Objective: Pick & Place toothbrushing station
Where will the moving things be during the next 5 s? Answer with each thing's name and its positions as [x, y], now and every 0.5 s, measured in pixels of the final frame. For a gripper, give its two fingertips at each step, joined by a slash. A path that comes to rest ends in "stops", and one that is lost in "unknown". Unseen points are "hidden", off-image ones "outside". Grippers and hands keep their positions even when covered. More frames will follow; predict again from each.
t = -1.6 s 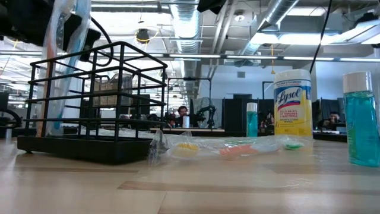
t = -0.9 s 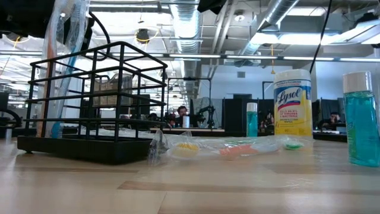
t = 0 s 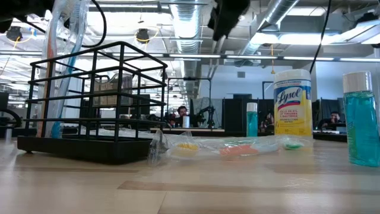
wrapped green toothbrush: [251, 141] [251, 141] [251, 141] [251, 141] [251, 141] [251, 141] [251, 141] [251, 141] [246, 131] [232, 108] [214, 62]
robot's right gripper: [217, 38]/[215, 41] [239, 75]/[237, 77] [249, 101]/[247, 103] [250, 116]/[249, 116] [252, 126]/[248, 127] [258, 132]/[253, 132] [260, 143]/[255, 142] [260, 143]/[259, 142] [260, 133]/[260, 133] [245, 104]/[245, 104] [224, 62]/[224, 62]

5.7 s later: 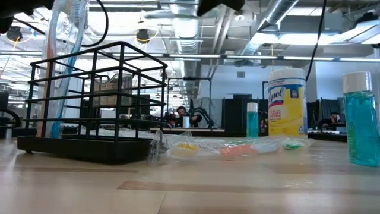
wrapped green toothbrush: [183, 14] hidden hidden hidden hidden hidden hidden [174, 0] [179, 0] [178, 0] [163, 0]
robot's left gripper: outside [118, 3]/outside [147, 10]/outside [173, 6]/outside outside outside outside outside outside outside outside
robot's right gripper: [198, 15]/[198, 15] [193, 3]/[193, 3] outside outside outside outside outside outside outside outside outside

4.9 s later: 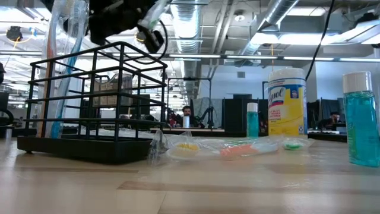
wrapped green toothbrush: [167, 0] [146, 0] [124, 0] [114, 6] [104, 11] [99, 16] [96, 22] [91, 31] [87, 42] [88, 58] [88, 62]
robot's left gripper: outside outside outside [116, 10]/[115, 9] [108, 21]/[107, 20] [107, 11]/[106, 10] [98, 9]/[96, 7] [96, 30]/[94, 29] [89, 26]/[87, 25] [95, 53]/[93, 52] [94, 60]/[93, 59]
robot's right gripper: outside [233, 3]/[235, 0] [252, 22]/[254, 20] [262, 33]/[262, 33] [249, 30]/[249, 30] [242, 39]/[242, 39] [237, 47]/[237, 47] [235, 45]/[235, 45] [234, 43]/[234, 43] [233, 44]/[233, 44] [223, 50]/[223, 50]

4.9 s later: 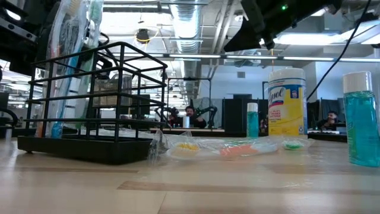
wrapped green toothbrush: [88, 62] [89, 65] [90, 69] stops
robot's left gripper: [95, 58]/[93, 57] [95, 63]/[91, 61] [97, 63]/[89, 59] [98, 64]/[89, 59] [103, 61]/[85, 52] [109, 47]/[96, 40] [119, 53]/[111, 47] [133, 84]/[131, 80] [142, 85]/[141, 82] [155, 96]/[153, 94] [155, 108]/[152, 106]

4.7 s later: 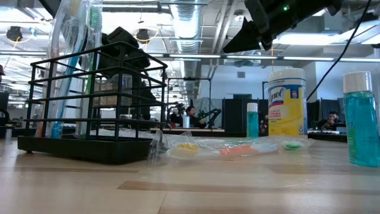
wrapped purple toothbrush: [145, 135] [145, 135] [145, 135] [147, 132] [149, 128] [153, 122] [158, 115] [164, 107] [167, 98] [169, 82] [173, 77]
robot's left gripper: [156, 101]/[154, 98] [154, 114]/[150, 112] [149, 129]/[145, 128] [143, 137]/[141, 137] [147, 123]/[147, 123] [151, 106]/[151, 106] [155, 102]/[155, 102] [162, 92]/[162, 92] [163, 92]/[163, 92] [164, 74]/[163, 74] [163, 62]/[163, 62]
robot's right gripper: [223, 52]/[223, 52] [224, 53]/[224, 53] [224, 54]/[224, 54] [225, 55]/[225, 55] [225, 55]/[225, 55] [225, 55]/[225, 55] [209, 66]/[209, 66] [186, 80]/[186, 80] [175, 88]/[177, 89] stops

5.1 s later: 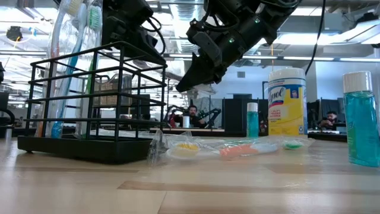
wrapped purple toothbrush: [174, 77] [174, 77] [176, 44] [177, 21] [175, 10] [175, 8] [175, 8] [175, 8] [170, 9] [162, 10] [158, 10]
robot's left gripper: [163, 62]/[163, 62] [162, 44]/[161, 44] [143, 29]/[142, 27] [140, 10]/[136, 6] outside outside outside outside outside outside outside
robot's right gripper: [177, 90]/[177, 90] [175, 88]/[175, 88] [170, 74]/[170, 74] [165, 17]/[165, 18] [164, 12]/[164, 12] [164, 12]/[164, 13] [163, 12]/[164, 13] [163, 12]/[164, 13] [163, 12]/[164, 14] [163, 13]/[165, 20] [164, 13]/[167, 24]

